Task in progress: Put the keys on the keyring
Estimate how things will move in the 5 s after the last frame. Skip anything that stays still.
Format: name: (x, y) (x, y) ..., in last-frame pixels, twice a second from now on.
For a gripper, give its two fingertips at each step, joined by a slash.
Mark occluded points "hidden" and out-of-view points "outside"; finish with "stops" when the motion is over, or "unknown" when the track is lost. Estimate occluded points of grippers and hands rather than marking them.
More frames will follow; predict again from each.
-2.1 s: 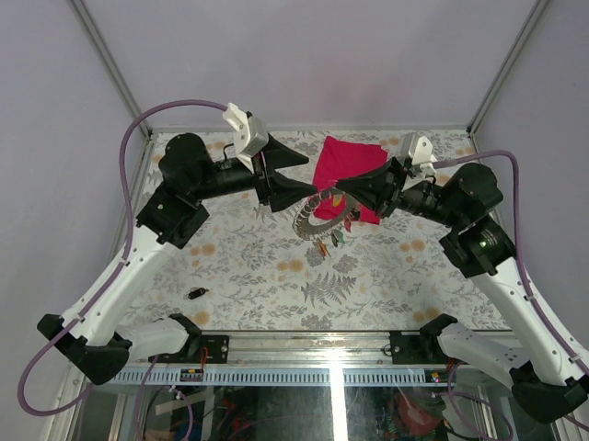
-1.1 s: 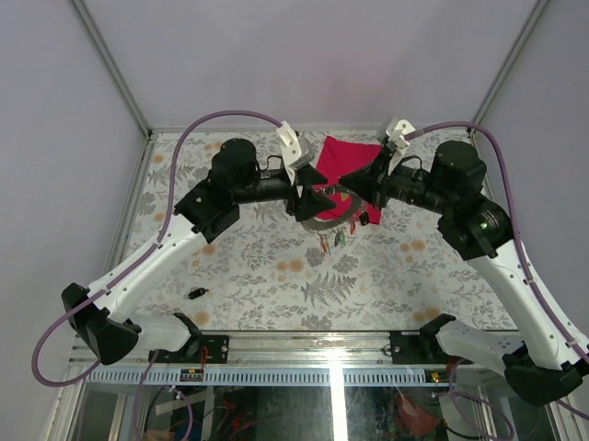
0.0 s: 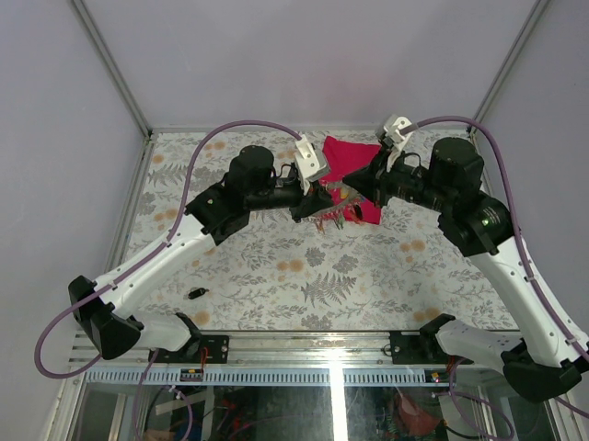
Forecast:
large keyring with tagged keys: (333, 203) (332, 201) (331, 200) (329, 200) (329, 201) (330, 201) (329, 201) (336, 195) (343, 205) (341, 219) (341, 219)
robot's left gripper: (332, 198)/(333, 200) (331, 198)/(332, 200) (329, 196)/(331, 199) (329, 197)/(330, 200) (327, 198)/(329, 201) (328, 200)/(329, 203) (336, 192)/(339, 198) (332, 176)/(340, 196) (323, 162)/(330, 178) (331, 170)/(335, 183) (339, 181)/(341, 190)
robot's right gripper: (344, 178)/(344, 178) (341, 176)/(341, 176) (343, 179)/(343, 179) (340, 177)/(340, 177) (335, 174)/(335, 174) (337, 177)/(337, 177) (343, 167)/(343, 167) (346, 163)/(346, 163) (349, 171)/(349, 171) (348, 179)/(348, 179) (348, 182)/(348, 182)

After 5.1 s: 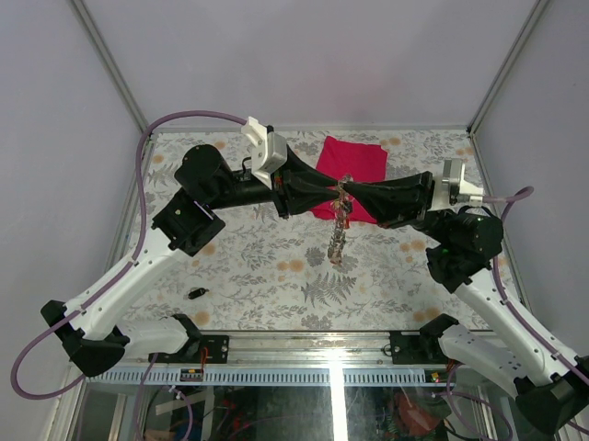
large keyring with tagged keys: (341, 220) (340, 221) (341, 218) (340, 222) (335, 231) (333, 243) (328, 244) (325, 250) (321, 254) (316, 232) (327, 231)
robot's left gripper: (340, 183)/(341, 191) (340, 185)/(341, 192) (340, 186)/(341, 191) (340, 187)/(340, 188) (333, 200)/(333, 201) (323, 220)/(323, 220) (322, 226)/(322, 226) (323, 226)/(323, 227) (307, 212)/(309, 222) (300, 181)/(305, 191) (311, 187)/(311, 200)
robot's right gripper: (346, 183)/(346, 183) (344, 184)/(344, 184) (342, 186)/(342, 186) (341, 185)/(342, 183) (339, 199)/(342, 187) (330, 222)/(330, 210) (326, 227)/(326, 216) (325, 223)/(325, 223) (320, 220)/(320, 220) (321, 203)/(321, 203) (329, 193)/(329, 193)

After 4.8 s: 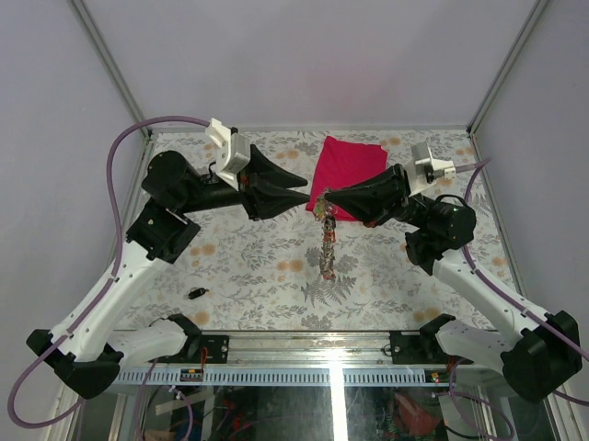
large keyring with tagged keys: (327, 233) (327, 225) (333, 240) (337, 237) (353, 230) (360, 235) (358, 237) (356, 238) (356, 244) stops
robot's left gripper: (309, 182)/(311, 194) (314, 190)/(314, 202) (314, 189)/(314, 202) (314, 188)/(315, 201) (313, 192)/(318, 200) (279, 199)/(290, 201) (203, 228)/(217, 214) (181, 270)/(194, 245) (184, 288)/(193, 266) (193, 303)/(200, 285) (199, 295)/(202, 286)
robot's right gripper: (328, 192)/(328, 192) (327, 195)/(327, 195) (338, 206)/(338, 206) (340, 203)/(340, 203) (361, 198)/(361, 198) (369, 199)/(369, 199) (366, 208)/(366, 208) (365, 214)/(365, 214) stops

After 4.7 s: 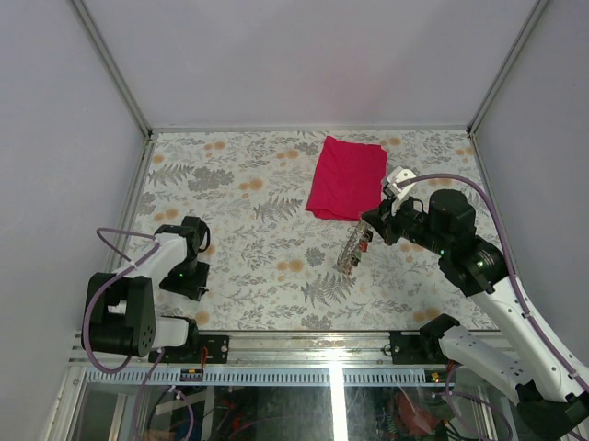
key with black tag: (198, 293) (197, 291) hidden (260, 251) stops
robot's left gripper: (198, 299)/(202, 286) (201, 291)/(203, 286) (231, 271)/(233, 267) (266, 250)/(278, 241) (236, 232)/(253, 224) (244, 240)/(259, 238) (247, 237)/(257, 238) (252, 240)/(256, 240) stops

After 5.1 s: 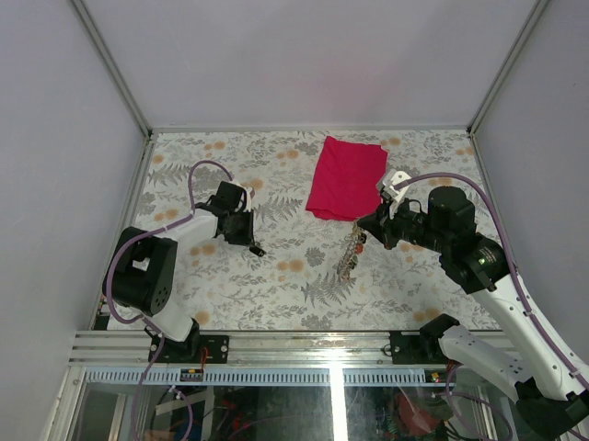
large keyring with tagged keys: (352, 250) (351, 250) (347, 243) (348, 237) (349, 231) (344, 224) (338, 227) (342, 226) (344, 229) (348, 227) (348, 225)
key with black tag: (257, 250) (257, 250) (281, 213) (303, 213) (325, 213) (331, 214) (335, 214) (337, 215) (339, 216) hidden hidden
robot's left gripper: (250, 243)/(254, 243) (253, 242)/(253, 242) (279, 202)/(279, 203) (303, 197)/(303, 197) (327, 202)/(327, 202) (336, 203)/(336, 204) (338, 203)/(338, 204) (339, 201)/(339, 202) (340, 199)/(340, 200) (339, 191)/(340, 198) (328, 179)/(332, 204)
robot's right gripper: (359, 222)/(359, 222) (358, 222)/(358, 222) (356, 219)/(356, 219) (352, 213)/(352, 213) (350, 205)/(350, 205) (348, 195)/(348, 195) (345, 199)/(345, 199) (345, 200)/(345, 200) (346, 199)/(346, 199) (353, 192)/(353, 192) (352, 193)/(352, 193)

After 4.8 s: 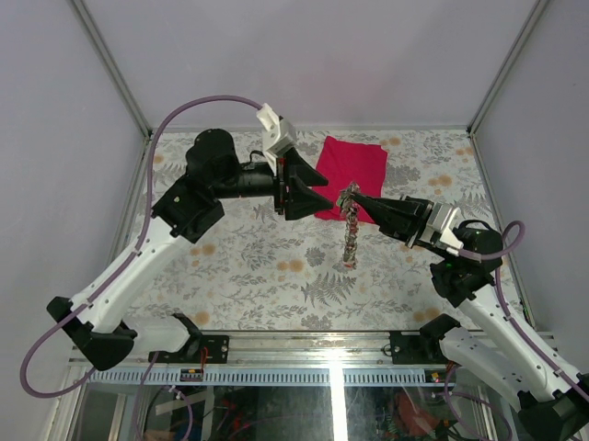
large keyring with tagged keys: (351, 225) (342, 224) (341, 225) (341, 224) (342, 223) (334, 223) (317, 227) (317, 244) stops
robot's left gripper: (330, 183)/(334, 203) (331, 172)/(335, 199) (337, 177)/(338, 192) (341, 182)/(341, 192) (342, 188)/(342, 189) (334, 189)/(334, 189) (318, 206)/(318, 207) (315, 219)/(316, 220) stops
robot's right gripper: (353, 193)/(353, 193) (349, 191)/(349, 191) (349, 188)/(349, 188) (346, 188)/(346, 188) (344, 187)/(344, 187) (352, 189)/(355, 182) (342, 206)/(347, 191) (329, 225)/(330, 212) (322, 223)/(322, 211) (319, 220)/(319, 214) (318, 218)/(318, 218)

